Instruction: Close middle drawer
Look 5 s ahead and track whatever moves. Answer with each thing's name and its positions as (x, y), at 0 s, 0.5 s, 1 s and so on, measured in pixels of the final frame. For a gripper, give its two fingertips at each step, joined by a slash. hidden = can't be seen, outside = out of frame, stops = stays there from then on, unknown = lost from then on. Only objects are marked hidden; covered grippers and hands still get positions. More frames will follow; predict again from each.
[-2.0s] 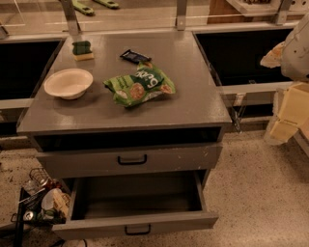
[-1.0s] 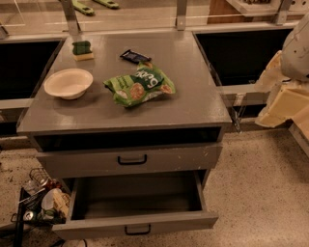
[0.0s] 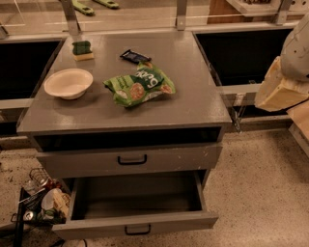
robot gripper: (256, 105)/(256, 102) (254, 111)/(255, 108) (250, 129)/(251, 125) (250, 155)/(250, 151) (249, 182)/(249, 178) (250, 189)/(250, 185) (248, 206)/(248, 201) (237, 236)/(236, 233) (230, 245)/(230, 245) (223, 245)/(222, 243) (215, 243)/(215, 239)

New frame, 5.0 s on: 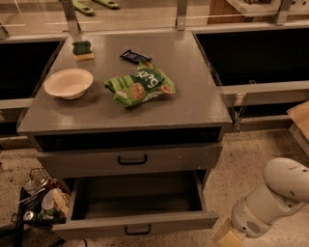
robot gripper: (215, 243)/(215, 239) (210, 236)/(210, 233) (211, 242)/(210, 240) (212, 245)/(212, 245) (215, 245)/(215, 245) (215, 245)/(215, 245) (212, 245)/(212, 245) (206, 245)/(206, 244) (200, 245)/(200, 243) (195, 244)/(195, 240) (191, 240)/(191, 236)

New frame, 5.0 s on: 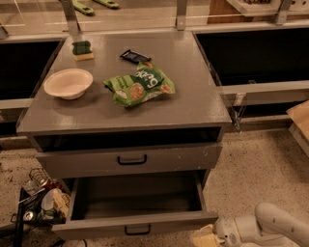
gray drawer with black handle: (137, 206) (136, 205) (136, 202) (136, 199) stops
robot gripper: (191, 240)/(191, 236) (186, 236)/(186, 232) (182, 230)/(182, 227) (178, 226)/(178, 223) (178, 226)/(178, 223) (180, 230)/(180, 220) (184, 239)/(186, 213) (184, 237)/(186, 214) (184, 232)/(185, 217) (184, 226)/(184, 220) (187, 222)/(187, 220)

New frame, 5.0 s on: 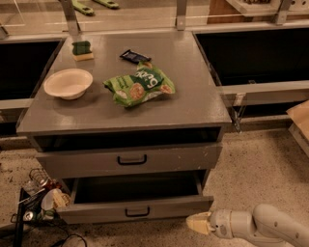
gray drawer with black handle: (136, 197) (136, 197) (136, 197) (136, 196) (136, 192) (136, 192) (136, 192) (136, 191) (136, 188) stops
robot gripper: (187, 222)/(187, 220) (186, 222)/(186, 220) (182, 221)/(182, 218) (178, 217)/(178, 213) (171, 206)/(171, 203) (171, 206)/(171, 203) (171, 206)/(171, 203) (167, 210)/(177, 199) (165, 218)/(188, 194) (166, 212)/(179, 198) (167, 207)/(174, 198)

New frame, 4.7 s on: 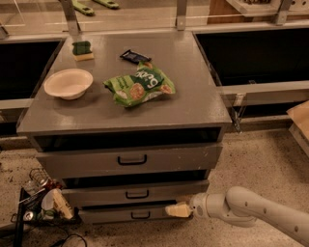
robot gripper: (166, 210)/(176, 199) (167, 205)/(173, 198) (168, 200)/(169, 197) (166, 196)/(167, 192) (164, 192)/(165, 189) (163, 192)/(164, 188) (163, 192)/(163, 188) (160, 195)/(165, 188) (153, 206)/(169, 188) (153, 206)/(170, 188) (153, 208)/(171, 188)

